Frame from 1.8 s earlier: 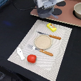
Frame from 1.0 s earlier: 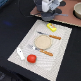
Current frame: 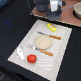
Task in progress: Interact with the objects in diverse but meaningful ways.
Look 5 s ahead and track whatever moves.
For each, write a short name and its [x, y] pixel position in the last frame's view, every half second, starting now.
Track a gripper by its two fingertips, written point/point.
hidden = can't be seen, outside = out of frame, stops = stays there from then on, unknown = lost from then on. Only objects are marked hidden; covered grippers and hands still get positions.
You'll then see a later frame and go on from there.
gray saucepan with long handle: [54, 15] [56, 14] [58, 10] [59, 10] [59, 9] [61, 9] stops
gripper: [55, 11]/[55, 9] [55, 11]/[54, 9] [56, 6]/[55, 4] [56, 6]/[54, 5] [55, 7]/[53, 6] [57, 6]/[54, 5] [58, 4]/[56, 4] outside outside outside [64, 2]/[64, 1]

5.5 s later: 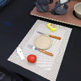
gray saucepan with long handle: [61, 9] [61, 9] [61, 9] [61, 9] [61, 9] [60, 8] [60, 7] [59, 5] [63, 5] [62, 6] [62, 7]
gripper: [63, 4]/[63, 2] [62, 6]/[62, 4] [61, 8]/[61, 6] [60, 10]/[60, 8] [59, 12]/[59, 10] [58, 12]/[59, 11] [59, 12]/[59, 10] [59, 9]/[59, 7] [61, 8]/[62, 6] [60, 10]/[61, 8] [59, 9]/[60, 8]

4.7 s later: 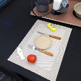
gray saucepan with long handle: [62, 7] [62, 6] [62, 9] [60, 9] [59, 9] [58, 9] [58, 9] [57, 10] stops
gripper: [59, 10]/[60, 8] [59, 9]/[60, 7] [58, 12]/[59, 10] [56, 13]/[58, 11] [55, 12]/[56, 10] [54, 12]/[56, 10] [54, 12]/[56, 10] [54, 12]/[55, 11] [53, 13]/[55, 12] [53, 13]/[55, 12] [54, 11]/[56, 9]

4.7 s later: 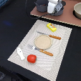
yellow butter box: [52, 27] [52, 27] [52, 27] [52, 27] [52, 27] [52, 27] [52, 27] [52, 27] [53, 27] [55, 26] [56, 25]
gripper: [53, 13]/[55, 12] [55, 9]/[56, 8] [59, 1]/outside outside [62, 0]/outside [59, 8]/[63, 7] [56, 18]/[59, 17] [53, 24]/[56, 24] [51, 26]/[54, 26] [52, 28]/[55, 27] [53, 27]/[56, 26]

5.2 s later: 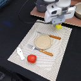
yellow butter box: [57, 25] [60, 17] [57, 16] [50, 18] [43, 21] [37, 26] [30, 32] [24, 36] [26, 36] [29, 35] [29, 35]
gripper: [56, 25]/[59, 24] [60, 16]/[64, 15] [56, 15]/[60, 14] [49, 17]/[53, 17] [42, 20]/[46, 19] [36, 24]/[40, 24] [29, 31]/[33, 31] [22, 35]/[26, 36] [25, 31]/[29, 31] [27, 29]/[31, 29] [27, 24]/[32, 24]

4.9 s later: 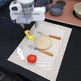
gripper: [28, 26]/[32, 26] [25, 24]/[29, 25] [23, 31]/[27, 31] [22, 38]/[26, 39] [17, 45]/[22, 45] [14, 49]/[19, 48] [19, 49]/[24, 48] [20, 50]/[24, 49] [14, 51]/[19, 50] [15, 52]/[19, 51] [15, 52]/[20, 51]

